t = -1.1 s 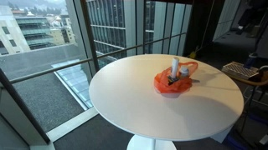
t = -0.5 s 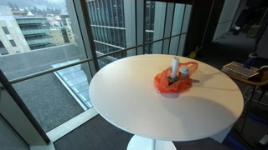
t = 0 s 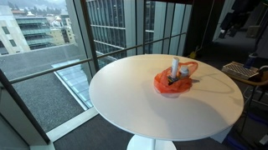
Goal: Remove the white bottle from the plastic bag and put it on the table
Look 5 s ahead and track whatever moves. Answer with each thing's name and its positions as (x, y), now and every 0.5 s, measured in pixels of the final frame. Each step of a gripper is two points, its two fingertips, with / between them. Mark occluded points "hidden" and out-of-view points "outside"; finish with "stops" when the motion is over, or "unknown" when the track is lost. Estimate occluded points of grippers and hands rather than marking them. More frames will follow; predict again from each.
white bottle with yellow label: (183, 75) (183, 75) (183, 75) (183, 75) (183, 75) (183, 75) (183, 75) (183, 74) (183, 72) (185, 67) (187, 62)
black robot gripper: (221, 37)/(232, 36) (209, 44)/(224, 43) (205, 47)/(221, 46) (198, 55)/(212, 53) (191, 62)/(204, 60) (186, 65)/(197, 63) (181, 66)/(192, 65) (181, 68)/(188, 67) (180, 66)/(187, 64) (182, 61)/(189, 60) (185, 56)/(193, 55)

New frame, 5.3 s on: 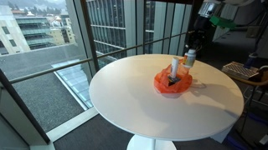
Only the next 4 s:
white bottle with yellow label: (189, 59) (197, 56) (204, 54) (204, 60) (204, 66) (204, 70) stops
black robot gripper: (187, 52)/(196, 51) (195, 49)/(203, 48) (202, 47)/(210, 46) (200, 52)/(210, 52) (198, 56)/(210, 57) (198, 57)/(211, 58) (206, 50)/(218, 50) (215, 41)/(227, 39) (223, 28)/(235, 27)

